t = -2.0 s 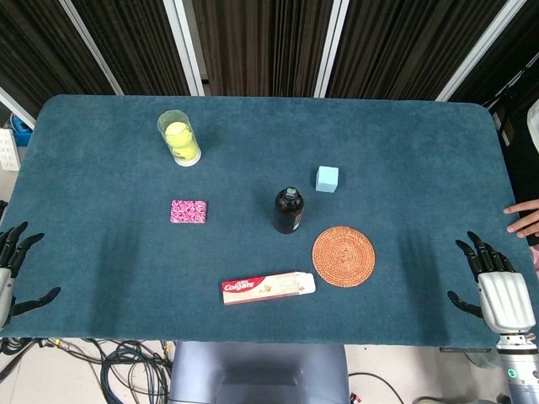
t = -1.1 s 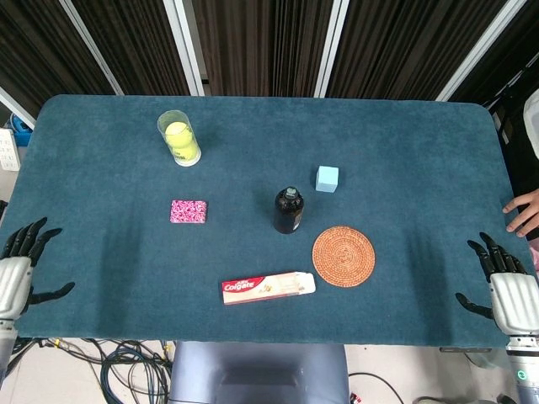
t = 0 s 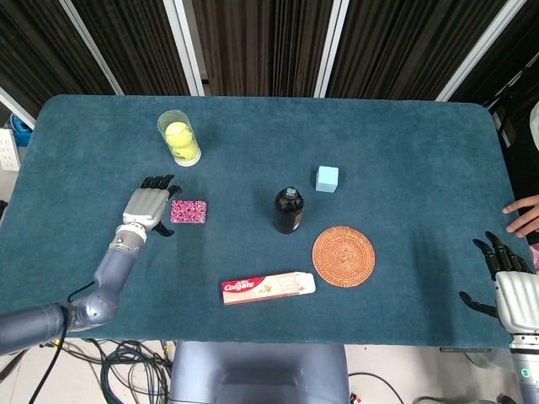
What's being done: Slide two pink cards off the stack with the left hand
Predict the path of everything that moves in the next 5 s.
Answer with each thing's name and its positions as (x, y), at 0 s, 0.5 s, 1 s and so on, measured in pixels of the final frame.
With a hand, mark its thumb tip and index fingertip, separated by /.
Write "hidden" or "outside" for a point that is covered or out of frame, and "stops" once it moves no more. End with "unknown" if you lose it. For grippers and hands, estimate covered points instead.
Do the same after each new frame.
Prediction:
pink patterned card: (189, 211) (189, 211) (189, 211) (189, 211) (189, 211) (189, 211) (189, 211) (189, 210) (189, 208) (190, 205) (198, 192)
left robot hand: (173, 232)/(181, 192) (180, 230)/(186, 196) (185, 228)/(190, 199) (186, 225)/(191, 199) (188, 225)/(193, 200) (189, 225)/(193, 200) (190, 224)/(194, 200) (190, 222)/(195, 199) (189, 221)/(194, 197) (190, 218)/(195, 193) (200, 205)/(205, 180)
right robot hand: (460, 293)/(473, 241) (458, 292)/(471, 240) (459, 292)/(472, 240) (459, 292)/(472, 240) (461, 292)/(474, 240) (461, 292)/(475, 240) (461, 292)/(476, 240) (461, 292)/(477, 240) (461, 292)/(476, 240) (463, 292)/(479, 240) (468, 292)/(485, 239)

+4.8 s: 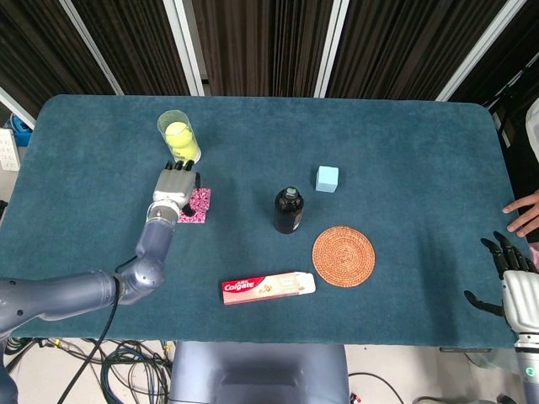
pink patterned card: (192, 199) (208, 180) (224, 185) (231, 188) (232, 191) stops
left robot hand: (194, 212)/(199, 188) (211, 194)/(215, 169) (227, 199)/(232, 173) (234, 202)/(238, 177) (235, 204)/(239, 180) (235, 206)/(240, 182) (236, 208)/(241, 182) (237, 204)/(242, 175) (192, 211)/(197, 180) (181, 220)/(187, 192) (184, 224)/(190, 198)
right robot hand: (465, 292)/(481, 240) (472, 291)/(490, 238) (476, 290)/(497, 238) (478, 290)/(498, 238) (479, 289)/(501, 238) (481, 289)/(504, 238) (482, 289)/(506, 237) (483, 289)/(506, 237) (478, 291)/(499, 239) stops

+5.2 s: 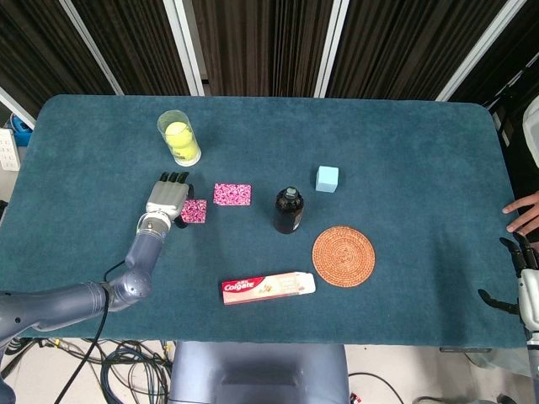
pink patterned card: (189, 211) (189, 211) (189, 211) (189, 210) (189, 210) (190, 209) (205, 215) (220, 223) (226, 228) stops
left robot hand: (186, 225)/(192, 199) (189, 226)/(195, 200) (188, 224)/(194, 200) (187, 223)/(194, 199) (188, 222)/(194, 198) (188, 222)/(195, 198) (203, 229)/(210, 204) (218, 237)/(225, 211) (224, 242)/(231, 216) stops

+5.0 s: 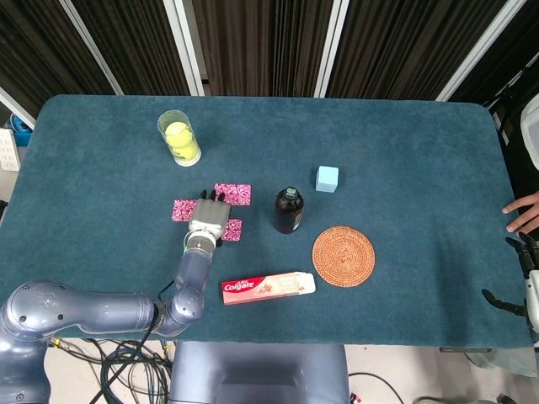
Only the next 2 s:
left robot hand: (221, 243)/(227, 217) (221, 245)/(228, 216) (215, 234)/(223, 195) (168, 233)/(175, 181) (111, 259)/(114, 205)
right robot hand: (483, 290)/(506, 239) (483, 290)/(508, 239) (485, 290)/(508, 238) (481, 289)/(503, 238) (475, 287)/(495, 236)

